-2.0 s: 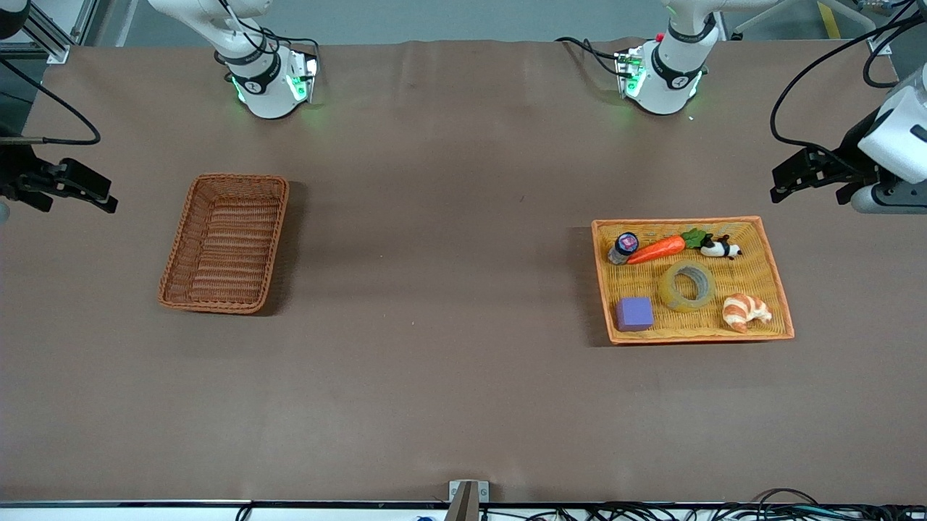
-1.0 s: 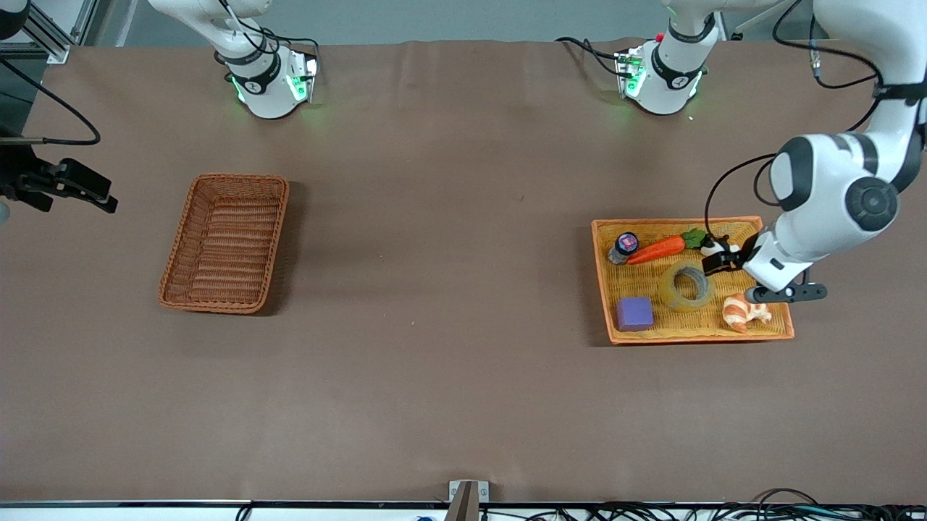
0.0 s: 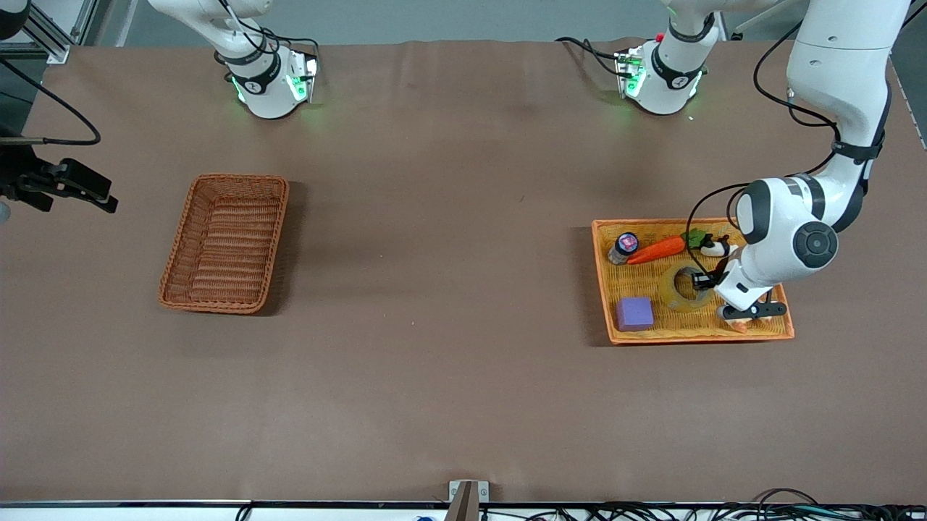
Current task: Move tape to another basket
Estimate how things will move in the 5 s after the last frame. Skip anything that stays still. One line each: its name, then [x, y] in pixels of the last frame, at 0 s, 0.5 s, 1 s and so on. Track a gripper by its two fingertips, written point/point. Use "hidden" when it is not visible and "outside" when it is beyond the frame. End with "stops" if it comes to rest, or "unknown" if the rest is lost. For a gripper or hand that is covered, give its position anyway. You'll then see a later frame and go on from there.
yellowish tape roll: [687, 287] [698, 288] [621, 261] [494, 253] [424, 251] [422, 255] stops
robot's left gripper: [695, 286]/[711, 284] [715, 289]/[725, 289] [644, 263]/[655, 264] [507, 250]/[517, 250] [436, 251]/[445, 252] [433, 256]/[451, 258] [494, 267]/[540, 268] [612, 279]/[665, 281] [723, 237]/[780, 238] [747, 224]/[803, 224] [744, 228]/[800, 228]
robot's right gripper: [53, 206]/[113, 207] [53, 206]/[113, 207] [53, 206]/[113, 207] [53, 206]/[113, 207] [53, 206]/[113, 207] [54, 206]/[113, 207] [129, 227]/[187, 220] [305, 249]/[354, 242] [378, 263]/[419, 257] [396, 255]/[432, 246] [396, 261]/[431, 254]

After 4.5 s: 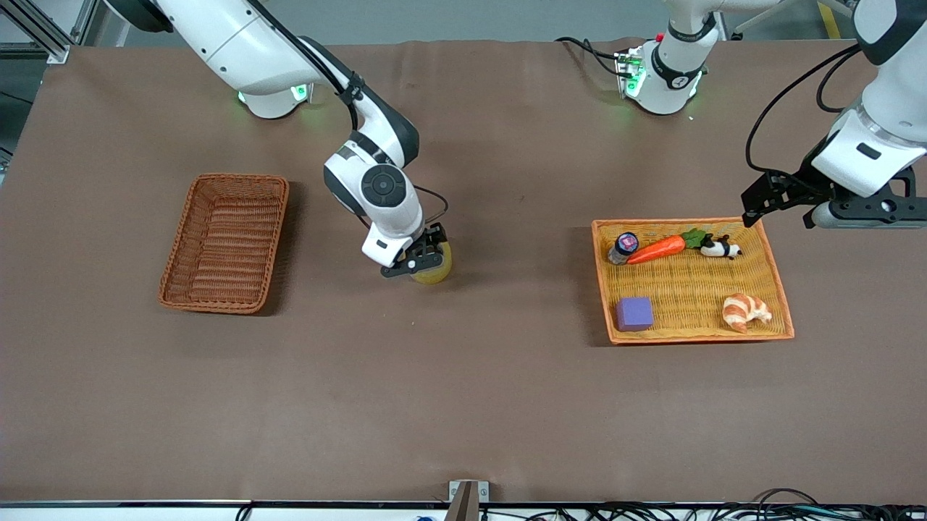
yellowish tape roll: [427, 258] [427, 258] [416, 261] [406, 264] [306, 261] [233, 254] [213, 243] [226, 242] stops
robot's right gripper: [396, 255]/[432, 246] [396, 261]/[431, 254] [406, 260]/[418, 258] [394, 265]/[403, 265] [274, 263]/[286, 264] [196, 257]/[207, 257] [189, 248]/[198, 247] [202, 245]/[211, 245] [186, 249]/[215, 247] [89, 238]/[140, 237] [50, 214]/[112, 215]

